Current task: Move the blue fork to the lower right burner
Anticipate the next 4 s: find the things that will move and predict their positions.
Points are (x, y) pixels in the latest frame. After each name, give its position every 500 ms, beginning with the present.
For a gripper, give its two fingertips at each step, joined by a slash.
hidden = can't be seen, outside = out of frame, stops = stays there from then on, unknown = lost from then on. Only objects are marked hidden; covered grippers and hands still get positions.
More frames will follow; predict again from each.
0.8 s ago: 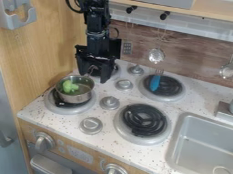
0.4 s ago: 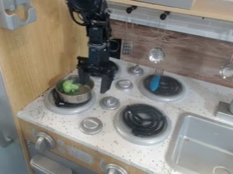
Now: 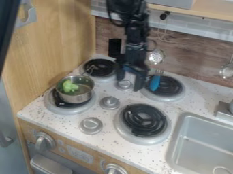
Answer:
blue-handled fork: (156, 80) (156, 80) (156, 80) (157, 81) (157, 82) (154, 85) (146, 92) (138, 106) (132, 117)
black robot gripper: (119, 81)/(137, 91) (134, 76)/(153, 86) (140, 80)/(160, 90) (146, 83)/(166, 93) (149, 84)/(164, 92) (149, 86)/(159, 91) (141, 94)/(150, 98) (133, 107)/(142, 111) (126, 114)/(139, 121)

